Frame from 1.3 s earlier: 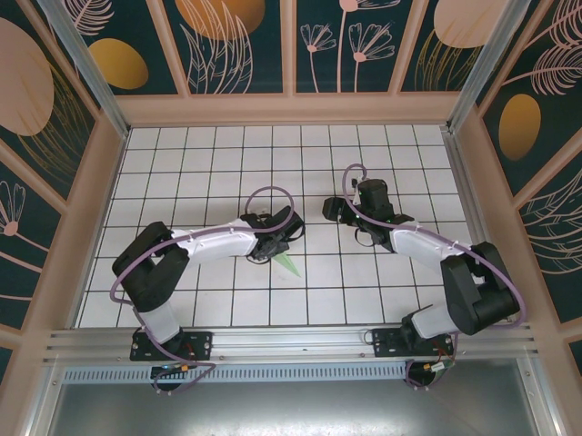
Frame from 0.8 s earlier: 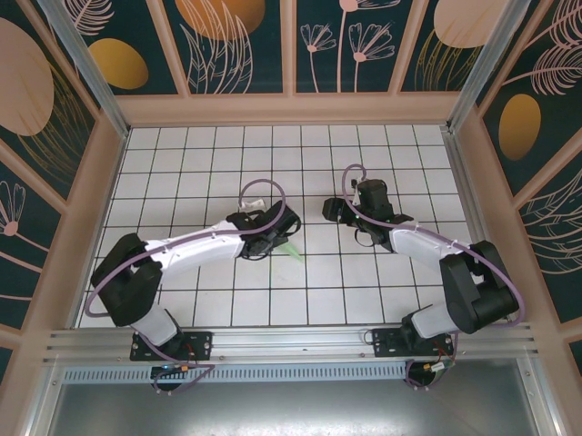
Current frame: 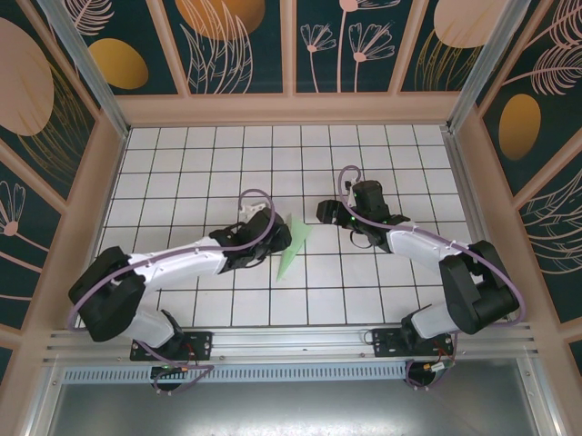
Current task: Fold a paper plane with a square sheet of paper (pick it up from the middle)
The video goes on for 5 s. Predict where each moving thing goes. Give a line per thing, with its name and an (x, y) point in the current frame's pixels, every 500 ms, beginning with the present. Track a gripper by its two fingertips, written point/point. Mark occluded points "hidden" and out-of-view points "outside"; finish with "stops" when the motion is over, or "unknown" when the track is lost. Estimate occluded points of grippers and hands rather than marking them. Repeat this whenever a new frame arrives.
green paper plane: (295, 242) (293, 243) (288, 236) (280, 236) (274, 241) (274, 242) (274, 243) (274, 243) (280, 241) (300, 233) (311, 222)
robot's left gripper: (269, 238)/(284, 234) (285, 240)/(294, 240) (284, 239)/(285, 239) (270, 239)/(270, 239) (267, 241)/(268, 241) (267, 243)/(267, 243) (266, 244)/(267, 244) (266, 245)/(267, 244) (262, 247)/(268, 242) (235, 245)/(260, 230) (232, 248)/(257, 233)
robot's right gripper: (321, 209)/(342, 213) (322, 210)/(344, 214) (322, 211)/(344, 215) (311, 217)/(329, 220) (279, 236)/(288, 237) (275, 247)/(287, 247) (274, 257)/(285, 257) (272, 260)/(283, 260) (278, 256)/(281, 255) (307, 239)/(310, 239) (315, 239)/(319, 239)

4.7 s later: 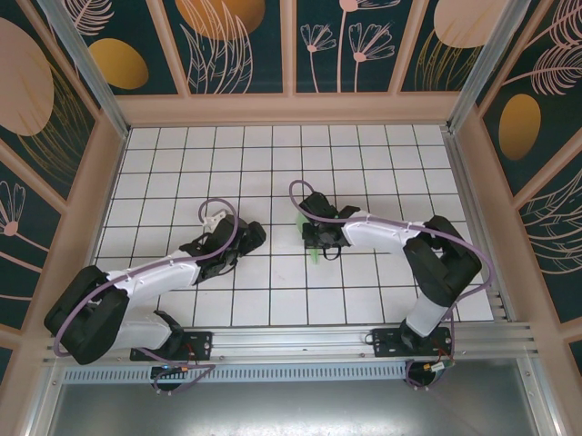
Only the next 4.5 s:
green paper plane: (310, 228) (311, 218) (312, 208) (314, 200) stops
robot's left gripper: (232, 247)/(258, 232) (232, 248)/(258, 234) (231, 249)/(257, 234) (231, 249)/(257, 235) (226, 239)/(254, 225) (182, 195)/(213, 178) (139, 228)/(171, 210) (143, 219)/(175, 208) (155, 203)/(188, 198) (155, 201)/(188, 196)
robot's right gripper: (312, 239)/(316, 239) (314, 240)/(319, 240) (315, 225)/(317, 225) (316, 209)/(320, 209) (314, 207)/(320, 208) (325, 160)/(349, 165) (413, 191)/(442, 207) (401, 197)/(433, 206) (397, 194)/(428, 200) (395, 194)/(426, 200)

